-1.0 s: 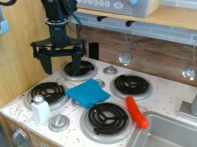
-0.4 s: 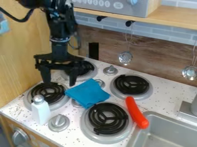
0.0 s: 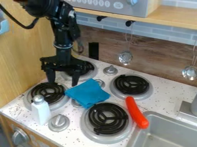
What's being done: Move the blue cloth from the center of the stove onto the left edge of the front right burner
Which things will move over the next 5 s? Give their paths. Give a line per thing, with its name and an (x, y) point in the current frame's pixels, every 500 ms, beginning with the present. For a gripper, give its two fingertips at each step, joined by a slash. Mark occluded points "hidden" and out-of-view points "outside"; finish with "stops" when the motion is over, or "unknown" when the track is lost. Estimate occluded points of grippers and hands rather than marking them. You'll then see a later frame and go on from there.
blue cloth: (87, 93) (87, 93) (87, 93) (87, 93) (87, 91) (87, 90) (87, 88) (86, 82) (88, 82) (90, 88) (96, 95)
black robot gripper: (52, 84)/(74, 86) (59, 86)/(80, 87) (66, 88)/(86, 88) (72, 90)/(90, 89) (75, 90)/(89, 88) (78, 89)/(88, 88) (81, 88)/(87, 87) (81, 83)/(86, 82) (83, 82)/(88, 81) (85, 88)/(90, 88) (89, 97)/(95, 95)

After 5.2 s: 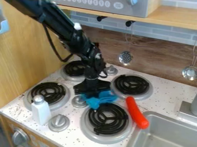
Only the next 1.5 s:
blue cloth: (98, 99) (95, 103) (92, 107) (90, 110)
black robot gripper: (91, 100)/(97, 99) (82, 99)/(94, 97) (74, 98)/(92, 95) (67, 97)/(90, 93)

